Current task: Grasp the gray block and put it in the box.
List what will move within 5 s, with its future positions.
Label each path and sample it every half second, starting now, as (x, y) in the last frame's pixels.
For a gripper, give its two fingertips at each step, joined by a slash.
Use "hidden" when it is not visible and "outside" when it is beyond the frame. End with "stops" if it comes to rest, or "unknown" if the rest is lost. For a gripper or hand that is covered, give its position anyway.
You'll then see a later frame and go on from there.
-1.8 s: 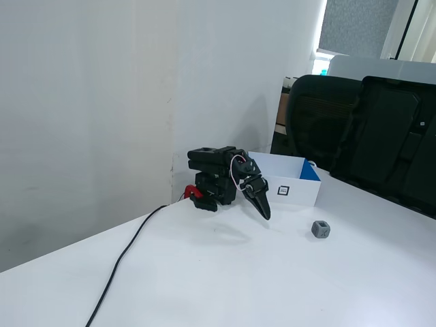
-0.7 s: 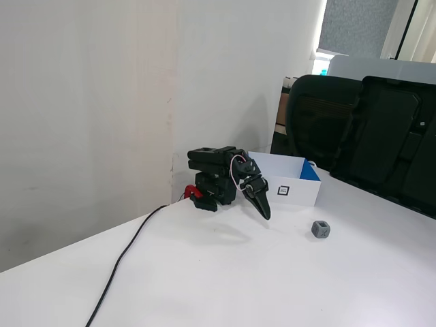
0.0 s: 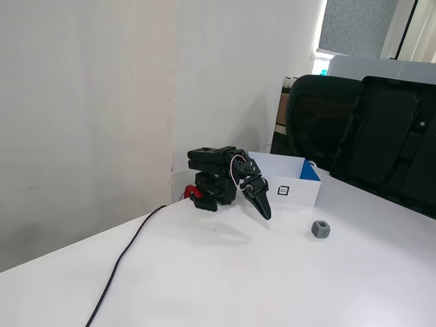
robot gripper: (268, 220)/(270, 218) (266, 221)/(269, 219) (267, 217)/(270, 215) (269, 209)/(275, 206) (272, 202)/(280, 198) (275, 198)/(289, 189) (284, 200)/(299, 192) (287, 206)/(304, 198) (294, 213)/(312, 206) (296, 216)/(314, 210) (296, 219)/(316, 213)

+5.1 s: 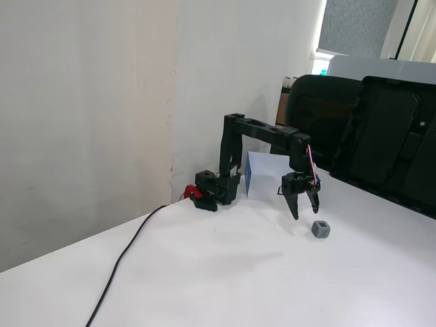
gray block: (321, 229) (321, 229) (321, 229) (321, 229) (321, 229) (320, 229) (315, 230) (310, 232) (307, 231) (309, 226) (312, 213)
robot gripper: (296, 219)/(316, 213) (302, 220)/(321, 213) (307, 221)/(326, 213) (310, 224)/(332, 215) (312, 229)/(335, 219) (307, 229)/(330, 220) (305, 233)/(324, 226) (302, 236)/(318, 231) (298, 234)/(315, 231) (300, 230)/(317, 227) (303, 217)/(321, 215)

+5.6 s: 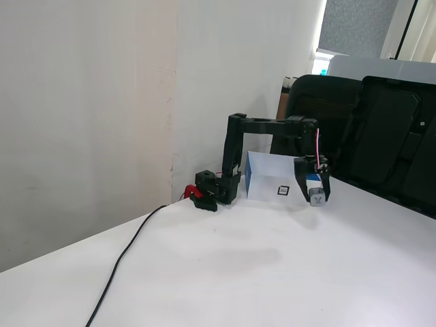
gray block: (317, 197) (322, 187) (326, 172) (316, 166) (303, 157) (283, 156) hidden (268, 178) stops
robot gripper: (308, 202)/(326, 201) (314, 192)/(332, 192) (319, 176)/(334, 177) (309, 170)/(325, 170) (297, 161)/(311, 160) (277, 161)/(290, 158) (269, 162)/(284, 160) (269, 163)/(282, 162) (275, 171)/(285, 170) (284, 183)/(291, 182) (293, 195)/(298, 195)

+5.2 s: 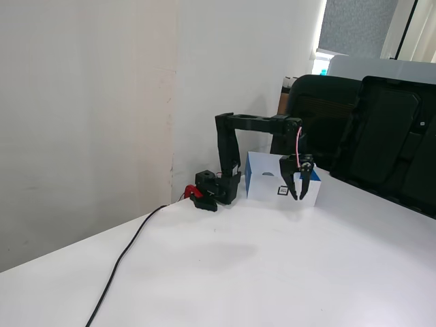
robot gripper: (296, 200)/(300, 200) (289, 214)/(293, 213) (282, 228)/(286, 227) (273, 230)/(277, 229) (269, 225)/(273, 223) (269, 220)/(272, 218) (267, 220)/(270, 218) (264, 221)/(267, 219) stops

